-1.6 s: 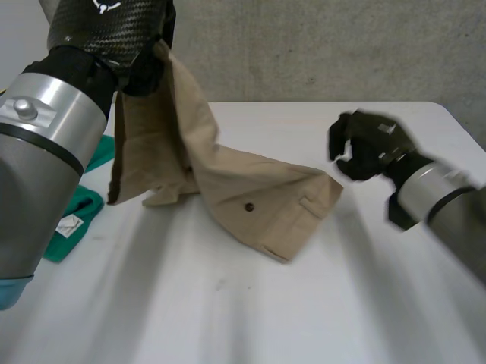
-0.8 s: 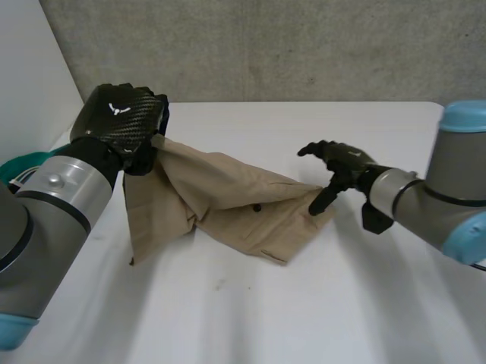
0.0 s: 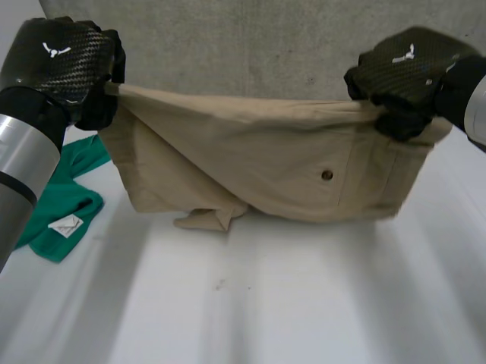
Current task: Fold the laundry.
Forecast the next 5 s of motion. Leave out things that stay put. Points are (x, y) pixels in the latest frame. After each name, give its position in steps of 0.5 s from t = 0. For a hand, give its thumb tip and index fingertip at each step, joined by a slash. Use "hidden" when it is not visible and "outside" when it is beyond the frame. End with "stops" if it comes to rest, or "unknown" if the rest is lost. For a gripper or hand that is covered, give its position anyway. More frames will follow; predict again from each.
khaki shorts: (270, 155) (251, 84) (240, 55) (258, 184) (273, 247) (271, 250) (268, 253) (267, 180) (260, 66) (256, 120) (255, 231)
left robot hand: (112, 102)/(119, 83) (119, 47)/(124, 37) (133, 41)/(138, 33) (168, 215)/(180, 187) (157, 305)/(177, 272) (164, 319)/(184, 285) (170, 334)/(190, 298) (166, 187)/(180, 159) (151, 30)/(158, 8) (161, 151)/(171, 125) (153, 288)/(186, 233)
right robot hand: (378, 124)/(358, 102) (368, 64)/(354, 45) (355, 53)/(344, 36) (336, 217)/(323, 201) (357, 290)/(343, 277) (355, 281)/(340, 267) (354, 273)/(337, 257) (349, 165)/(333, 143) (352, 36)/(340, 17) (339, 136)/(327, 122) (342, 273)/(326, 259)

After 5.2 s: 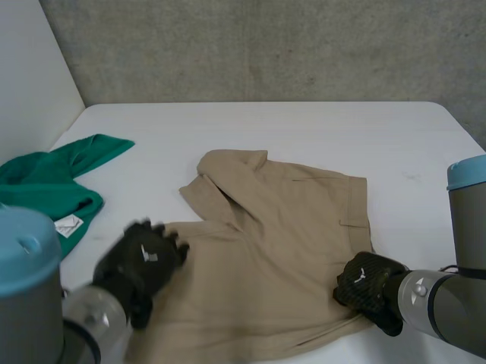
khaki shorts: (254, 263) (254, 263) (254, 263) (254, 263) (254, 263) (254, 263) (253, 262) (250, 260) (253, 254) (259, 245) (265, 237)
left robot hand: (140, 324)/(186, 249) (186, 216)/(207, 180) (199, 194)/(209, 177) (198, 196)/(207, 182) (199, 198)/(211, 179) (202, 200)/(217, 177) (194, 187)/(206, 168) (171, 193)/(182, 176) (162, 219)/(175, 198) (167, 245)/(182, 219) (172, 272)/(188, 240)
right robot hand: (352, 309)/(336, 296) (347, 301)/(330, 286) (345, 298)/(328, 283) (345, 299)/(328, 284) (346, 298)/(329, 283) (346, 297)/(330, 282) (346, 297)/(330, 282) (345, 299)/(329, 283) (346, 291)/(329, 273) (348, 276)/(331, 255) (350, 261)/(332, 237)

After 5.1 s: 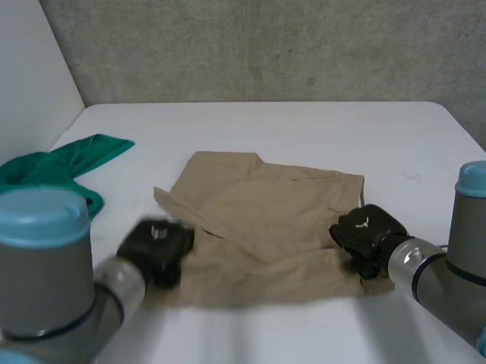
khaki shorts: (266, 235) (279, 202) (289, 188) (296, 189) (309, 196) (304, 194) (298, 199) (298, 202) stops
left robot hand: (173, 277)/(189, 244) (206, 192)/(223, 149) (209, 172)/(226, 118) (192, 196)/(207, 131) (181, 202)/(194, 128) (207, 165)/(220, 90) (271, 174)/(293, 111) (272, 204)/(287, 155) (262, 224)/(274, 176) (242, 161)/(272, 81) (238, 223)/(274, 129)
right robot hand: (351, 258)/(333, 234) (347, 184)/(335, 151) (358, 167)/(350, 136) (380, 189)/(374, 166) (377, 182)/(366, 162) (279, 203)/(260, 177) (345, 189)/(326, 128) (337, 206)/(322, 155) (339, 227)/(318, 179) (374, 172)/(371, 108) (339, 252)/(336, 193)

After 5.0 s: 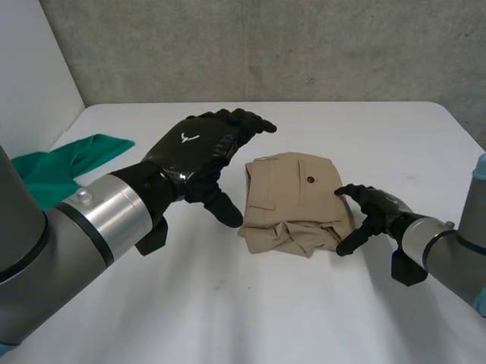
khaki shorts: (298, 206) (299, 201) (312, 181) (421, 158) (449, 159) stops
green towel: (47, 196) (47, 196) (47, 196) (47, 196) (47, 196) (47, 196) (47, 196) (50, 194) (89, 202) (138, 212) (160, 216)
left robot hand: (238, 223)/(274, 129) (237, 225)/(272, 135) (239, 221)/(272, 131) (243, 225)/(276, 139) (247, 230)/(279, 145) (212, 192)/(233, 106) (82, 194)/(98, 132) (44, 194)/(55, 168) (68, 193)/(76, 155) (100, 192)/(106, 130) (110, 201)/(118, 131)
right robot hand: (339, 252)/(336, 193) (326, 233)/(328, 186) (346, 179)/(346, 154) (455, 159)/(459, 142) (484, 165)/(481, 129) outside (314, 222)/(279, 147) (313, 244)/(278, 173) (307, 254)/(269, 186) (300, 261)/(257, 194) (289, 262)/(253, 208)

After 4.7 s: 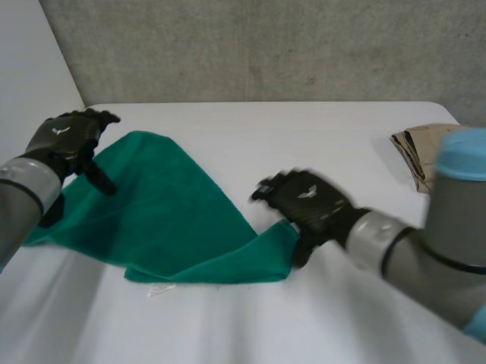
green towel: (158, 216) (161, 216) (163, 216) (184, 205) (224, 190) (249, 174) (245, 134) (256, 171) (271, 216) (276, 218) (280, 214)
left robot hand: (113, 191)/(118, 120) (108, 208)/(117, 138) (103, 225)/(115, 155) (111, 264)/(132, 196) (144, 293)/(160, 227) (86, 147)/(85, 125) (105, 60)/(109, 42) (139, 133)/(147, 112) (165, 218)/(174, 194) (160, 201)/(168, 179) (175, 164)/(177, 149)
right robot hand: (298, 263)/(253, 197) (284, 261)/(253, 216) (270, 259)/(254, 234) (278, 180)/(266, 160) (272, 106)/(267, 86) (352, 121)/(341, 101) (368, 78)/(355, 57) (379, 176)/(347, 136) (385, 288)/(337, 226) (364, 297)/(330, 229) (293, 294)/(279, 223)

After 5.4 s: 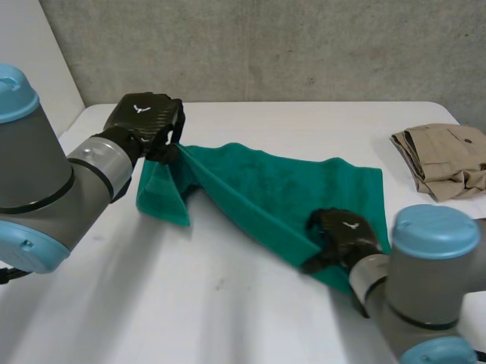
green towel: (281, 212) (266, 206) (262, 200) (259, 199) (262, 196) (268, 192) (270, 199) (270, 213) (264, 211) (256, 199) (247, 187)
left robot hand: (175, 153)/(176, 140) (169, 206)/(173, 189) (175, 256)/(181, 206) (187, 259)/(190, 200) (186, 265)/(189, 206) (181, 272)/(186, 214) (158, 250)/(167, 202) (124, 210)/(137, 177) (113, 200)/(128, 175) (119, 212)/(131, 188) (124, 224)/(135, 201)
right robot hand: (304, 268)/(308, 227) (374, 240)/(366, 214) (379, 203)/(374, 182) (380, 189)/(377, 171) (396, 162)/(390, 147) (416, 133)/(405, 119) (426, 144)/(411, 129) (431, 181)/(411, 164) (421, 202)/(401, 184) (402, 212)/(383, 193) (384, 222)/(364, 202)

